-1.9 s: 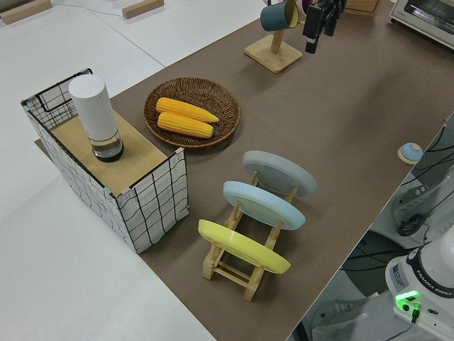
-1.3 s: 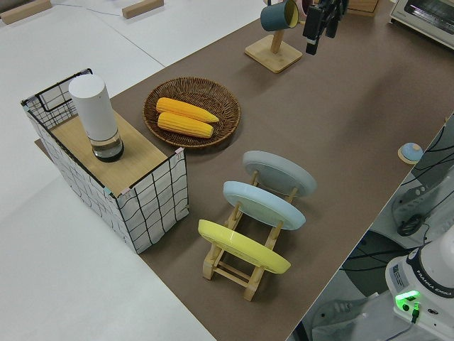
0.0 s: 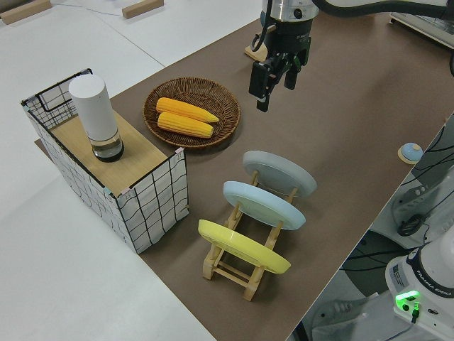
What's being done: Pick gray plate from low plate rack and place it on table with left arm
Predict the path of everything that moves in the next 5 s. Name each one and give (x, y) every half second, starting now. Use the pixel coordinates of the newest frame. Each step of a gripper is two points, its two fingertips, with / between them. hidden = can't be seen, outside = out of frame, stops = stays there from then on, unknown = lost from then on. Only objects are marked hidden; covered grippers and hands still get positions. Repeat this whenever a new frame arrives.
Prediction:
gray plate: (279, 174) (279, 174) (279, 174) (280, 173) (281, 172) (284, 166) (287, 159) (292, 150) (316, 120) (338, 95) (349, 93)
robot's left gripper: (288, 88)/(264, 108) (290, 118)/(266, 137) (286, 140)/(264, 161) (285, 152)/(264, 173) (280, 159)/(267, 172) (275, 165)/(273, 167) (276, 164)/(274, 166) (284, 141)/(282, 143) (304, 109)/(302, 111) (332, 84)/(331, 86) (348, 78)/(347, 80)

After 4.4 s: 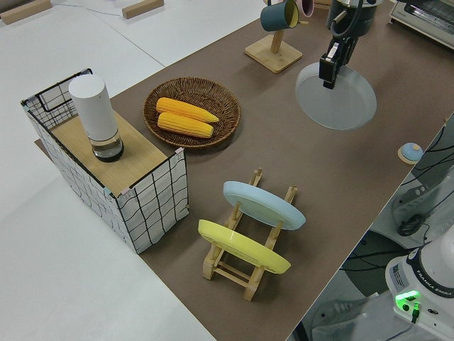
gray plate: (336, 96) (346, 94) (355, 92) hidden hidden hidden hidden hidden (325, 146) stops
robot's left gripper: (326, 89)/(325, 91) (347, 77)/(346, 80) (344, 90)/(343, 93) (338, 112)/(336, 114) (323, 134)/(321, 136) (323, 136)/(321, 139) (326, 132)/(320, 138) (333, 119)/(311, 143) (326, 110)/(303, 133) (323, 89)/(302, 112) (322, 58)/(303, 76)

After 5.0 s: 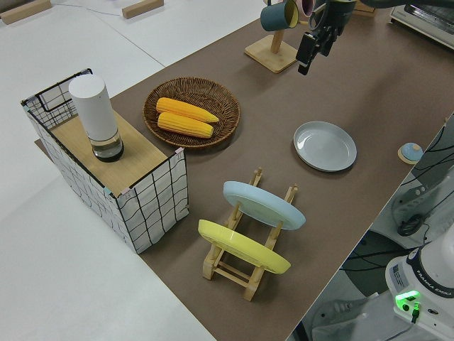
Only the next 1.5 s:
robot's left gripper: (322, 58)/(303, 76) (315, 47)/(299, 65) (316, 49)/(299, 65) (317, 52)/(298, 67)

